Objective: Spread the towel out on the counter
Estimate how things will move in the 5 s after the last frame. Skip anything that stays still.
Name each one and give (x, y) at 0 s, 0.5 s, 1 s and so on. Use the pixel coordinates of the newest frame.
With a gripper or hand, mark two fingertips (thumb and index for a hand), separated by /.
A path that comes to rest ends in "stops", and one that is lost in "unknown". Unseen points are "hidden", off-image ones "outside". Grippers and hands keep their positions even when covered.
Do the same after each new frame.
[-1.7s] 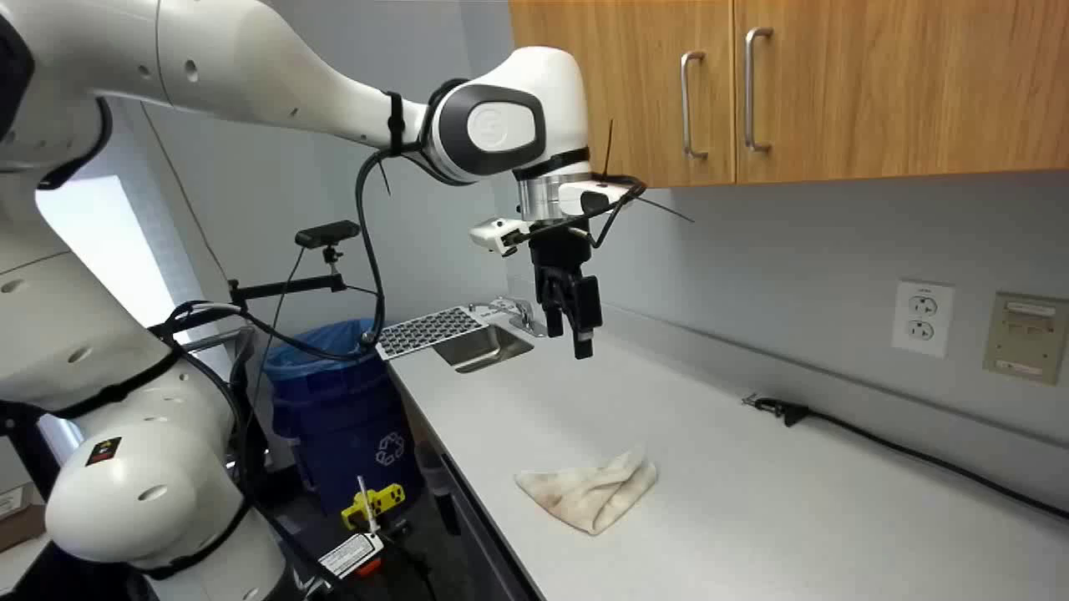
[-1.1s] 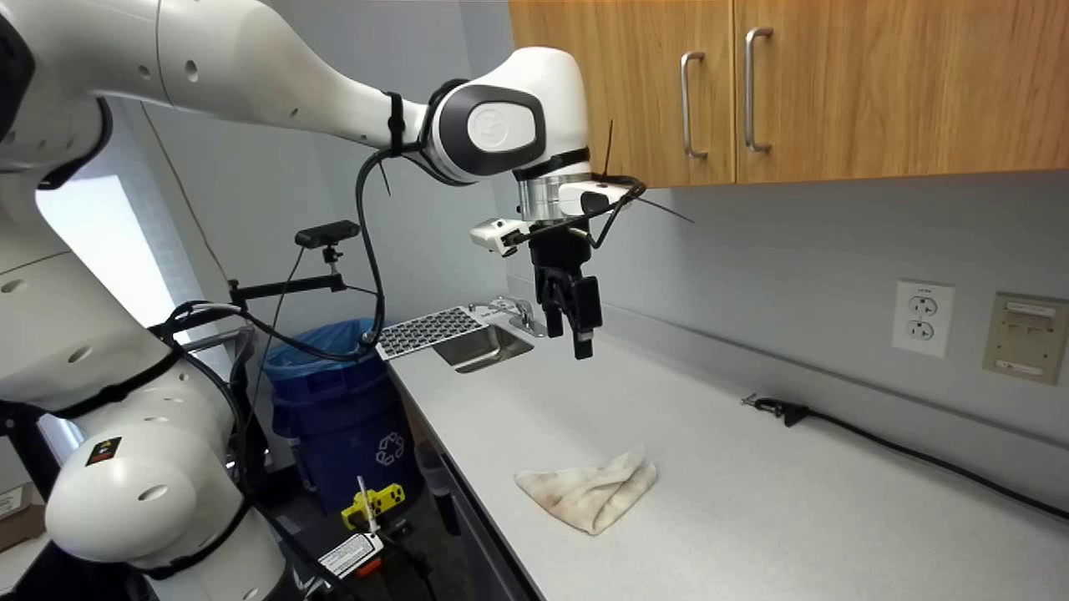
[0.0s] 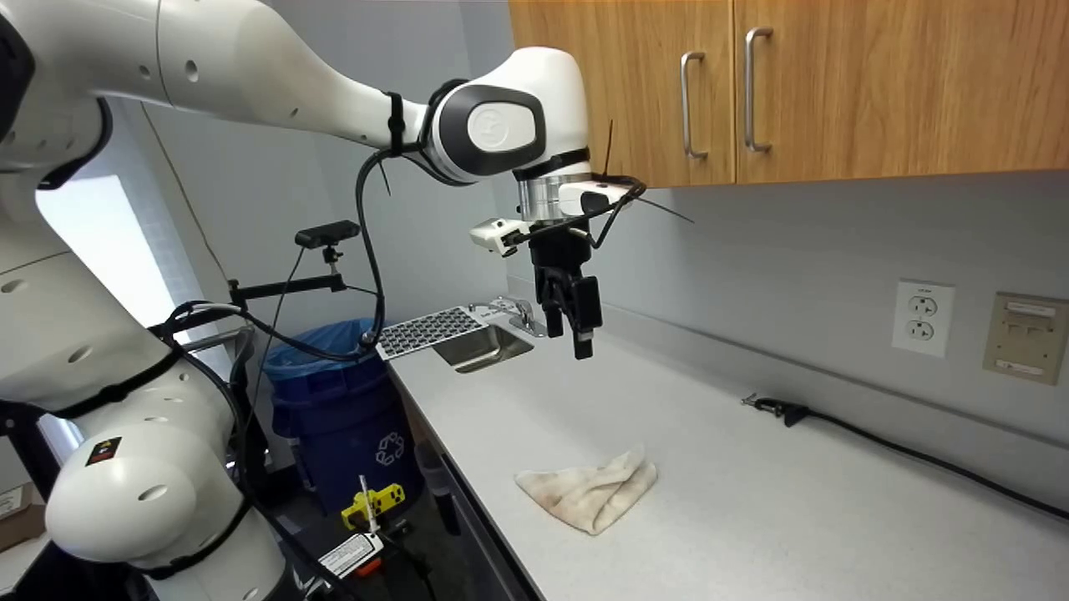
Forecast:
human hand: outside outside outside outside outside outside outside outside (9, 454)/(17, 469) (35, 484)/(54, 500) (75, 493)/(95, 510)
gripper: (585, 356)/(559, 338) (585, 356)/(559, 338) (585, 356)/(559, 338) (585, 356)/(559, 338) (579, 358)/(552, 340) (565, 382)/(538, 363) (559, 423)/(533, 403) (585, 437)/(561, 416) (602, 436)/(579, 416) (603, 450)/(579, 430) (628, 453)/(603, 434)

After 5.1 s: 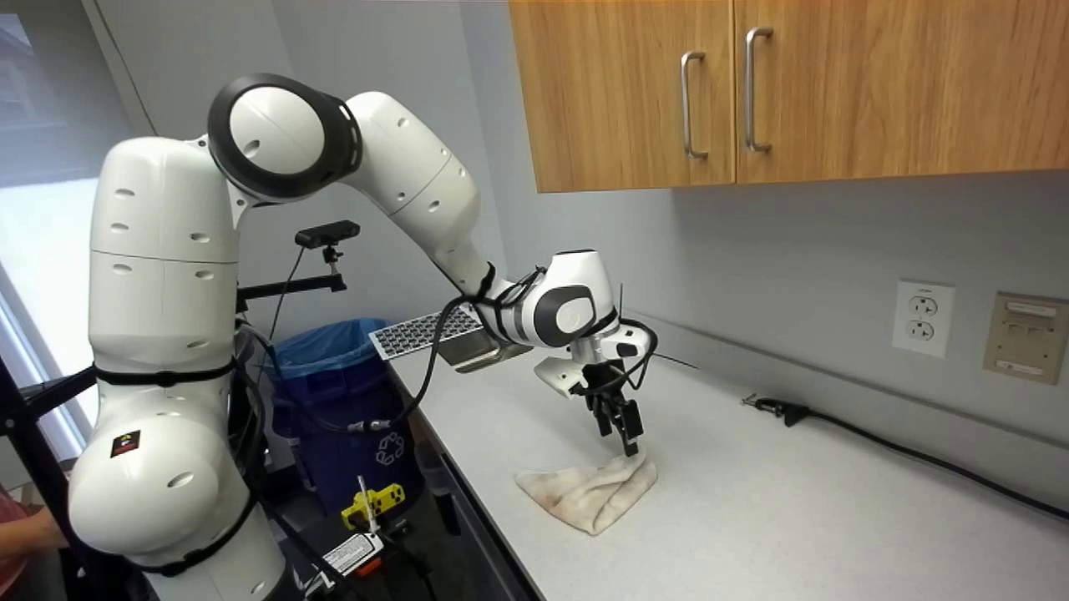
stained white towel: (591, 491) (593, 489) (595, 487) (598, 483) (603, 462) (600, 449) (586, 426) (568, 399) (552, 367) (559, 377) (588, 434)
gripper: (631, 453)/(607, 435) (649, 467)/(633, 454) (654, 465)/(653, 465) (654, 439)/(653, 438) (632, 366)/(632, 366) (604, 353)/(603, 353) (575, 346)/(574, 345) (564, 297)/(563, 297) (548, 262)/(547, 262) (538, 260)/(537, 260) (594, 334)/(593, 334)

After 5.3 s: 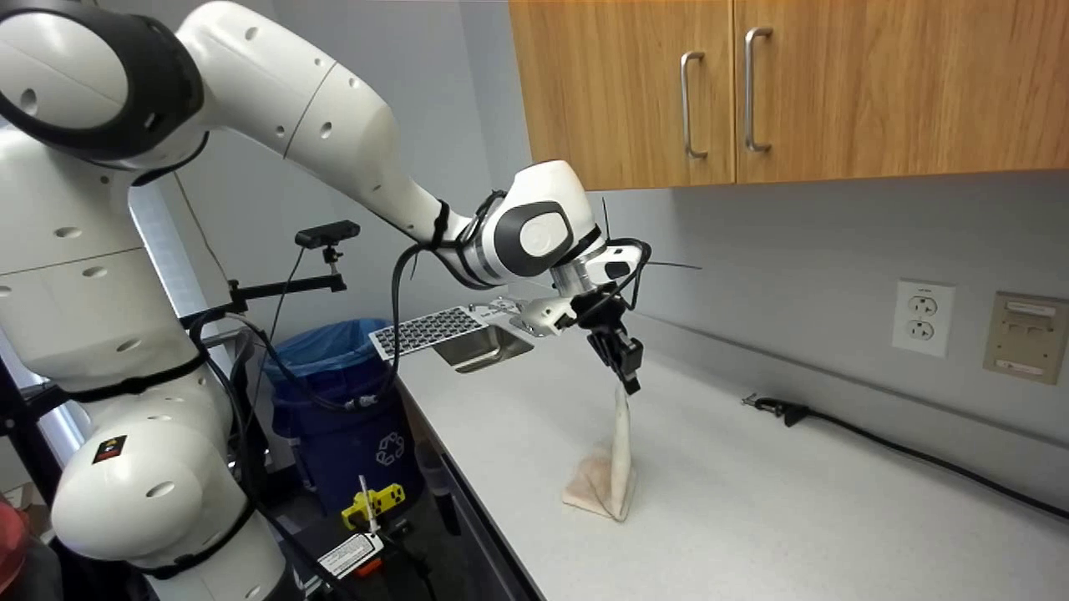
stained white towel: (606, 472) (633, 484) (659, 495) (676, 506) (685, 518) (693, 528) stops
human hand: outside outside outside outside outside (48, 534)/(74, 548) (58, 544)/(82, 558) (57, 563)/(82, 571) stops
gripper: (633, 390)/(633, 389) (700, 418)/(699, 418) (746, 444)/(745, 444) (743, 460)/(736, 455) (713, 441)/(697, 426) (697, 459)/(677, 437) (696, 468)/(676, 443) (699, 483)/(680, 452) (697, 482)/(684, 460) (693, 473)/(691, 470) (696, 481)/(685, 464)

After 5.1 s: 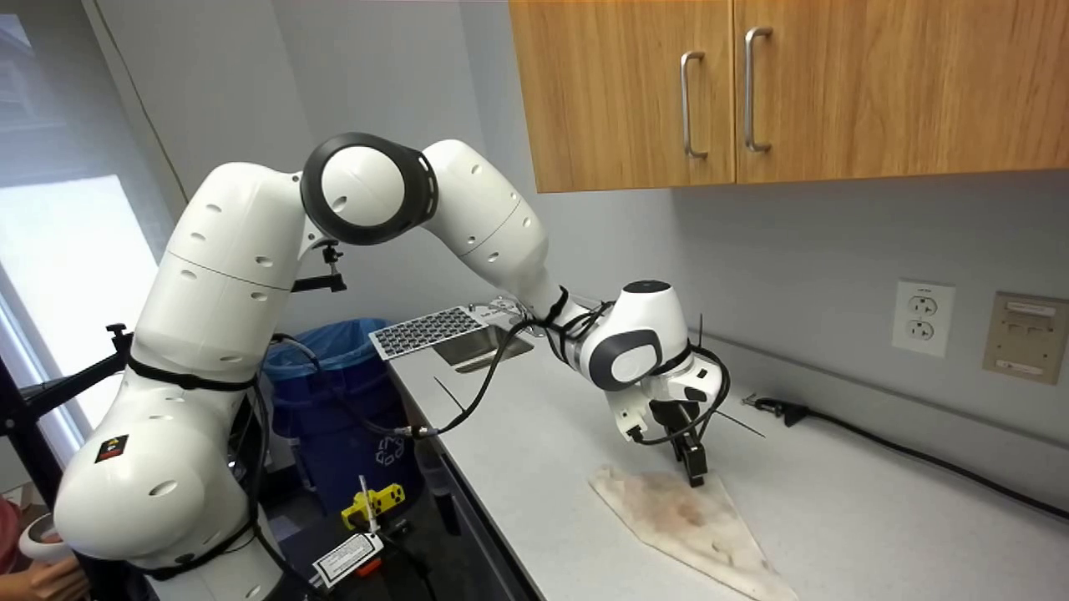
stained white towel: (693, 528) (693, 528) (698, 525) (684, 498) (668, 467) (652, 436) stops
human hand: (57, 561)/(82, 571) (57, 561)/(82, 569) (55, 555)/(80, 563) (47, 535)/(70, 545) (38, 514)/(58, 524) (29, 492)/(46, 504) (28, 491)/(45, 502) (28, 490)/(45, 502) (28, 487)/(45, 498) (31, 481)/(50, 491) (45, 464)/(70, 469)
gripper: (696, 483)/(683, 462) (696, 487)/(684, 466) (694, 479)/(693, 478) (692, 477)/(691, 475) (673, 423)/(672, 422) (650, 394)/(648, 393) (661, 426)/(641, 412) (671, 433)/(638, 410) (674, 436)/(641, 412) (669, 437)/(636, 413) (641, 447)/(609, 425)

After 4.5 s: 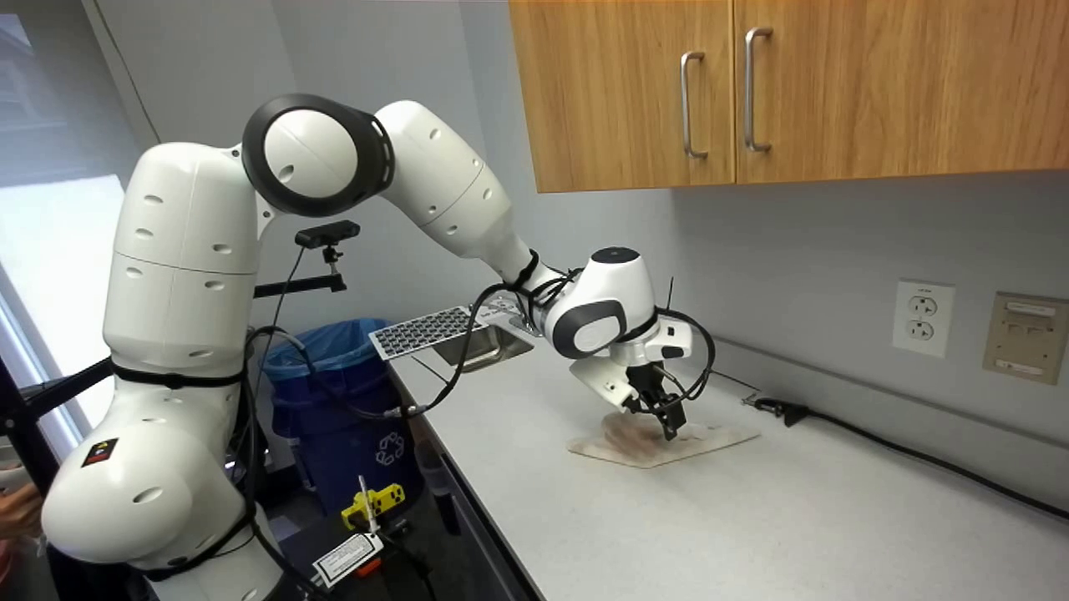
human hand: (30, 482)/(48, 492) (44, 465)/(69, 471) (65, 454)/(87, 459) (70, 453)/(92, 458) (72, 452)/(93, 457) (73, 454)/(95, 461) (76, 456)/(96, 464) (77, 457)/(97, 466) (73, 456)/(93, 463) (56, 425)/(77, 427) (23, 369)/(39, 368)
gripper: (670, 437)/(637, 413) (642, 447)/(610, 425) (637, 442)/(602, 427) (627, 440)/(591, 430) (609, 445)/(575, 436) (607, 446)/(573, 441) (617, 448)/(582, 447) (616, 451)/(591, 451) (610, 453)/(604, 453) (611, 455)/(609, 455) (610, 417)/(609, 417)

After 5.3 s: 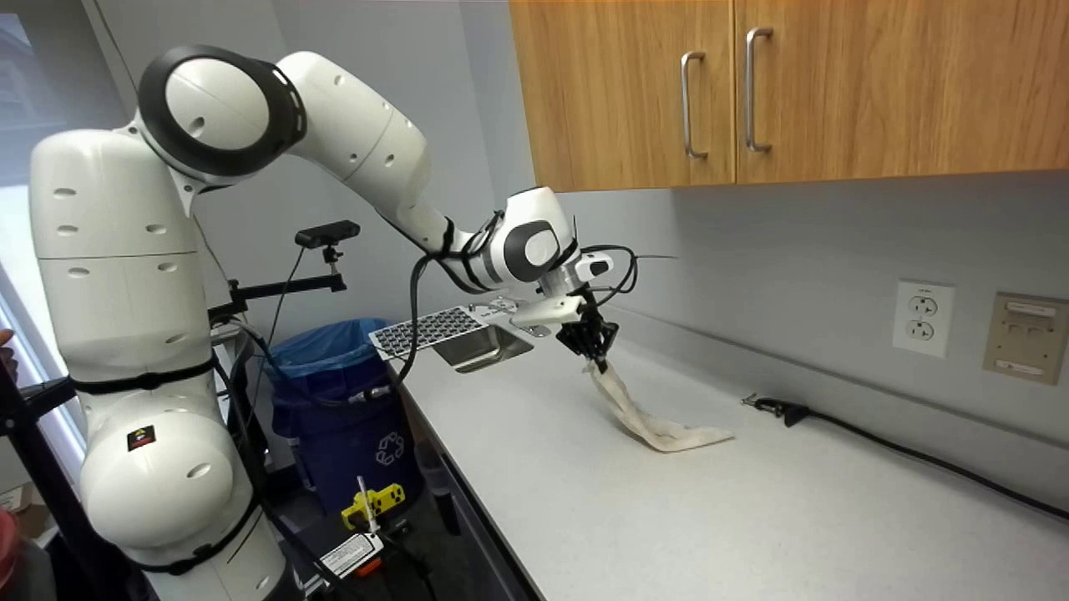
stained white towel: (646, 416) (589, 378) (601, 389) (606, 440) (605, 456) (595, 475) stops
human hand: (3, 336)/(13, 334) (0, 342)/(7, 352) (5, 434)/(18, 457) (6, 455)/(20, 464) (5, 469)/(17, 477) (4, 465)/(15, 473) (40, 463)/(57, 471) (67, 473)/(87, 481) outside outside outside
gripper: (603, 371)/(602, 371) (589, 319)/(588, 319) (598, 335)/(596, 335) (603, 420)/(602, 420) (604, 450)/(603, 450) (597, 471)/(582, 468) (613, 454)/(576, 449) (611, 438)/(571, 427) (617, 447)/(578, 432) (627, 458)/(592, 444) (631, 462)/(611, 453)

